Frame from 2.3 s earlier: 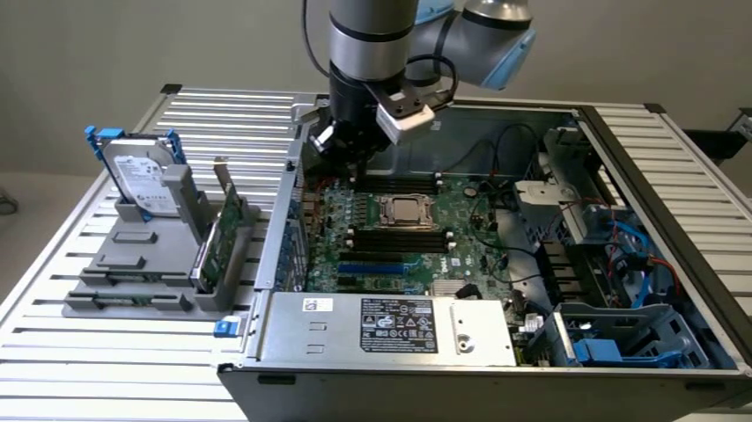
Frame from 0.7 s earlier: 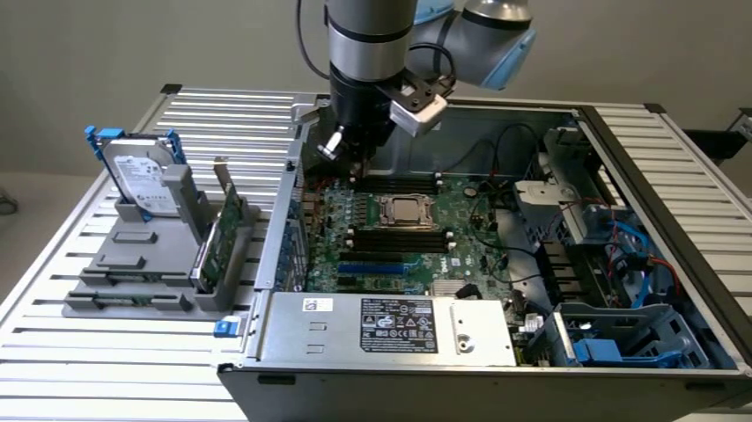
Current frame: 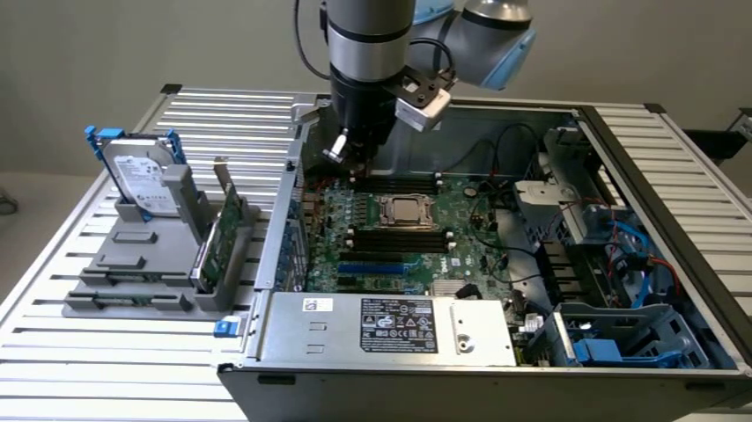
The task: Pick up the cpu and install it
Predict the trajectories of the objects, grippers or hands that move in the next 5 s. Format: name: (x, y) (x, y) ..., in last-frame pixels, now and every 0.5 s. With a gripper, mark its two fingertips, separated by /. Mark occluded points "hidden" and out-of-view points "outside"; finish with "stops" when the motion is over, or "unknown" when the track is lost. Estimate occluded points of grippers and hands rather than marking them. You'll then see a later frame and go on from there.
gripper: (363, 173)/(363, 173) (368, 174)/(368, 174) (369, 175)/(369, 175) (369, 176)/(369, 176) (367, 179)/(367, 178) (366, 182)/(366, 181) (364, 185)/(364, 185) (364, 189)/(364, 189) stops

